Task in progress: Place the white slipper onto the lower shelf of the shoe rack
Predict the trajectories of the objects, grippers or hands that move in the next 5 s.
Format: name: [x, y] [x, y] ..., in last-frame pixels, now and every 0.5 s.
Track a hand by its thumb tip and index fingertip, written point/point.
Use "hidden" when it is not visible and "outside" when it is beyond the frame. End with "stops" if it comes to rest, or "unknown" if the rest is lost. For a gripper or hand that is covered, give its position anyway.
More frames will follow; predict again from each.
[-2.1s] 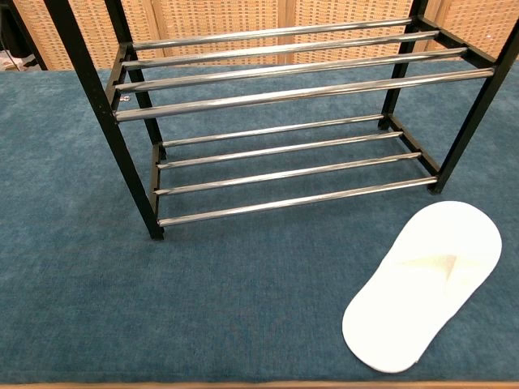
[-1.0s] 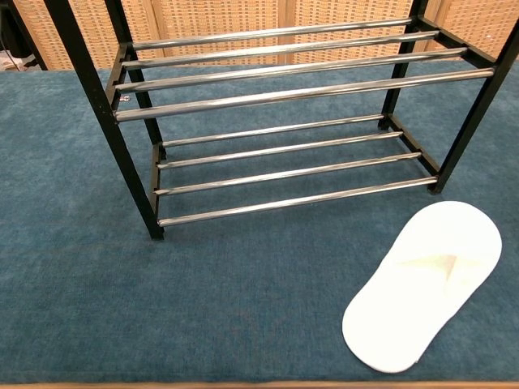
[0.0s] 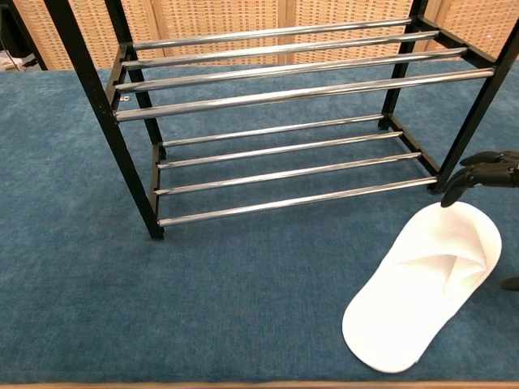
white slipper: [423, 285] [423, 285] [423, 285] [423, 285] [424, 289] [446, 297] [460, 298] [463, 296] [451, 278] [407, 269] [375, 260]
five-fingered robot hand: [500, 284]/[444, 205] [465, 279]/[412, 205] [436, 275]/[391, 208] [441, 269]/[403, 211] [459, 271]/[425, 217] [466, 250]/[442, 212] [464, 235]/[456, 223] [462, 228]/[463, 224] [453, 207]/[451, 203] [408, 199]/[406, 194] [376, 192]/[375, 188]

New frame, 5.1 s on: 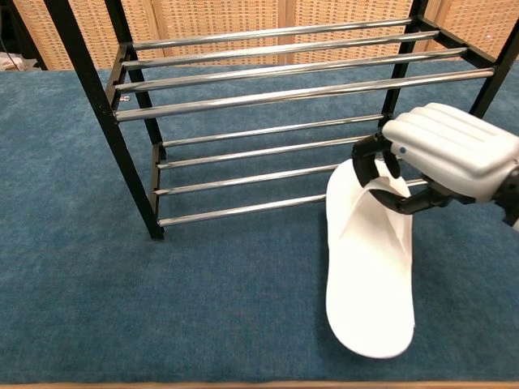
white slipper: [370, 259] [341, 253] [326, 239] [320, 229] [314, 220] [308, 213] [301, 208] [295, 203] [288, 194] [283, 189] [281, 186]
five-fingered robot hand: [370, 190]/[369, 186] [341, 189]/[340, 184] [326, 178]/[324, 174] [318, 172]/[316, 168] [311, 166]/[310, 161] [303, 160]/[302, 156] [293, 156]/[290, 152] [279, 154]/[276, 150] [270, 146]/[267, 142] [268, 141]/[266, 138] [269, 140]/[262, 135]

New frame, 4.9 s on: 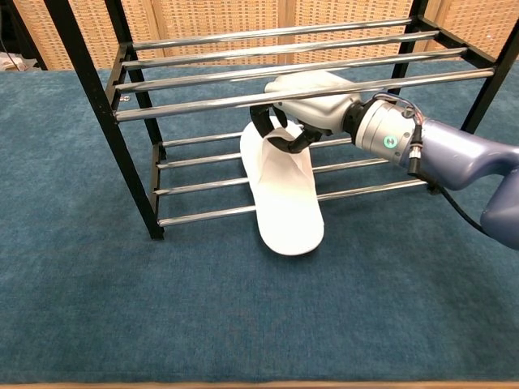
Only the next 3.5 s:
five-fingered robot hand: [268, 139]/[265, 136] [276, 143]/[254, 132] [287, 156]/[258, 136] [304, 160]/[274, 137] [335, 170]/[301, 145] [382, 194]/[344, 168] [444, 209]/[402, 185] outside

